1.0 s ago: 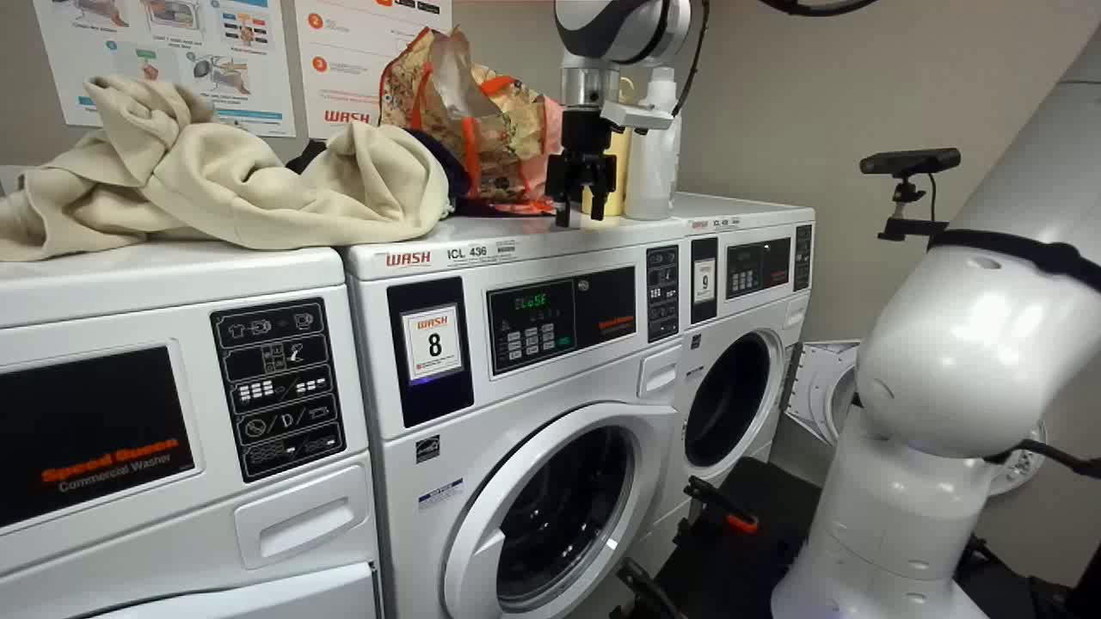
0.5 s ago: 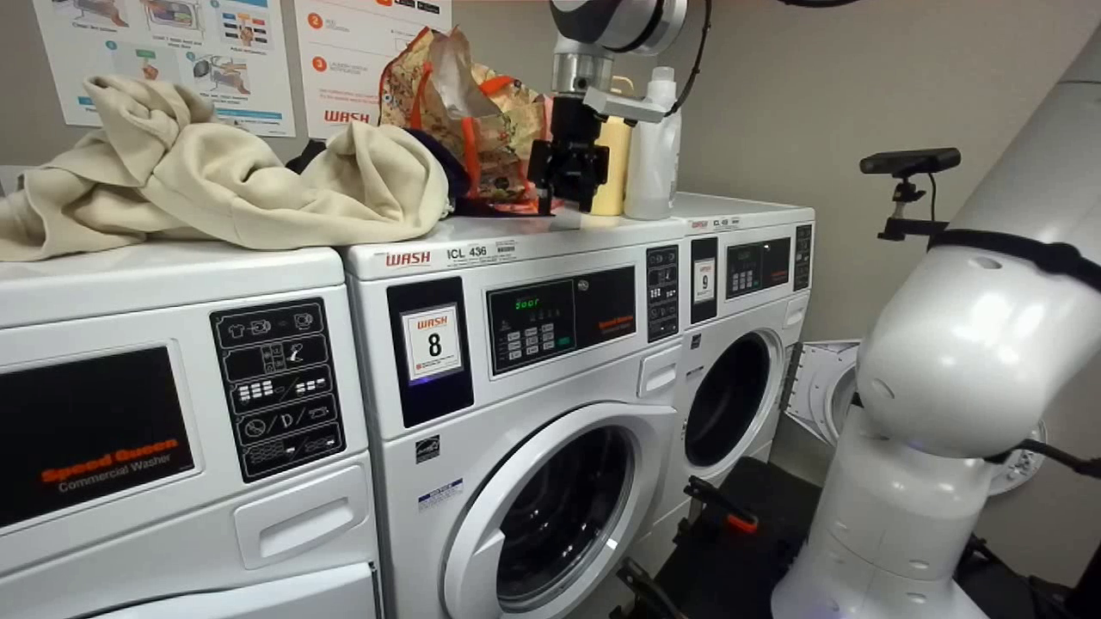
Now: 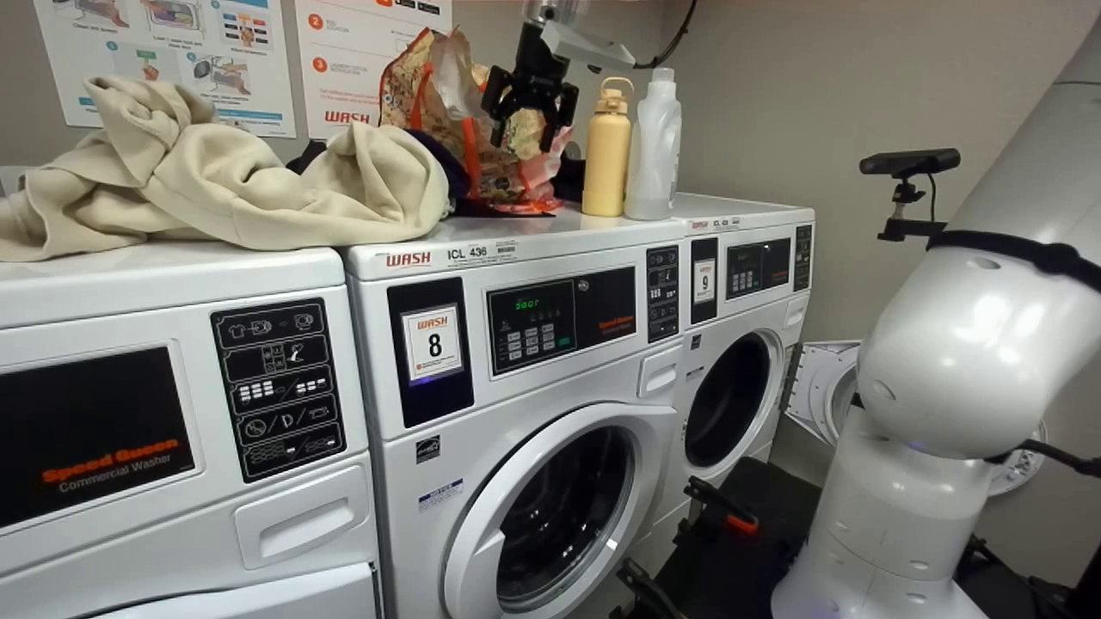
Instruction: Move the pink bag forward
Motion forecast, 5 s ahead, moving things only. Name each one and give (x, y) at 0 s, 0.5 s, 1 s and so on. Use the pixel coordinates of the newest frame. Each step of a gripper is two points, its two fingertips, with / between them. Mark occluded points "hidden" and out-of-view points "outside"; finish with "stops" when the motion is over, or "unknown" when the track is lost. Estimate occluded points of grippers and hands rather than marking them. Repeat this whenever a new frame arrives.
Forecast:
gripper: (541, 149)/(496, 144) (511, 102)/(468, 100) (486, 87)/(446, 91) (495, 97)/(461, 107) (505, 122)/(476, 135) (507, 128)/(478, 142) (518, 128)/(491, 142) (517, 139)/(496, 153) (504, 143)/(496, 147) (491, 133)/(490, 133) (476, 127)/(476, 127)

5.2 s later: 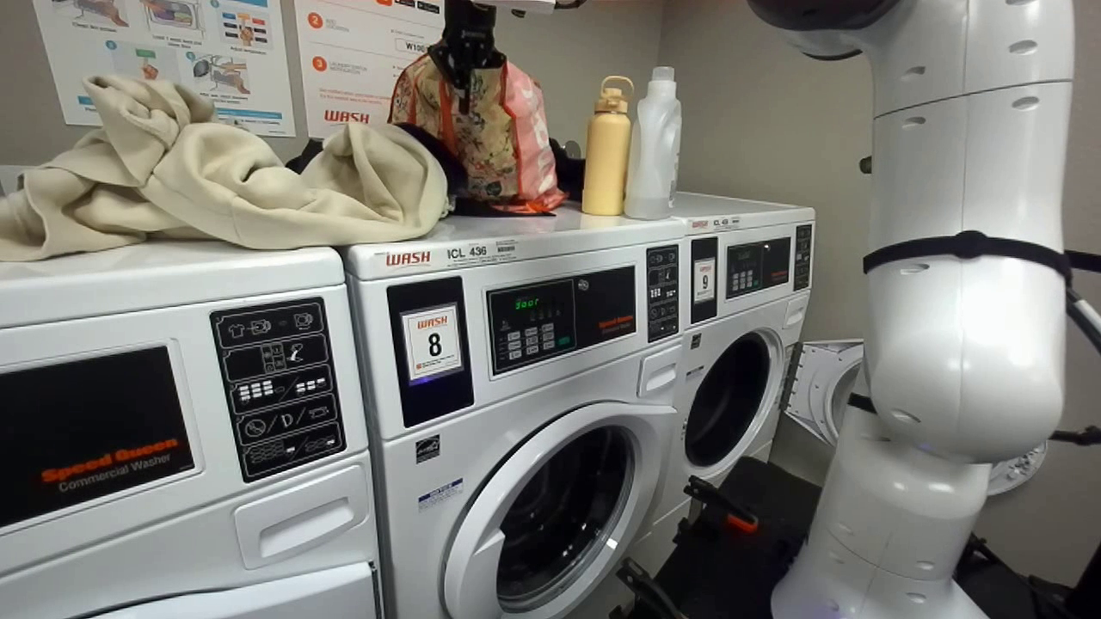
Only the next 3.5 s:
pink floral tote bag: (477, 132) (485, 126) (490, 122) (498, 117) (505, 110) stops
gripper: (465, 113)/(464, 113) (447, 86)/(447, 86) (450, 82)/(449, 82) (460, 56)/(460, 55) (472, 51)/(458, 47) (467, 50)/(421, 36) (485, 13)/outside outside

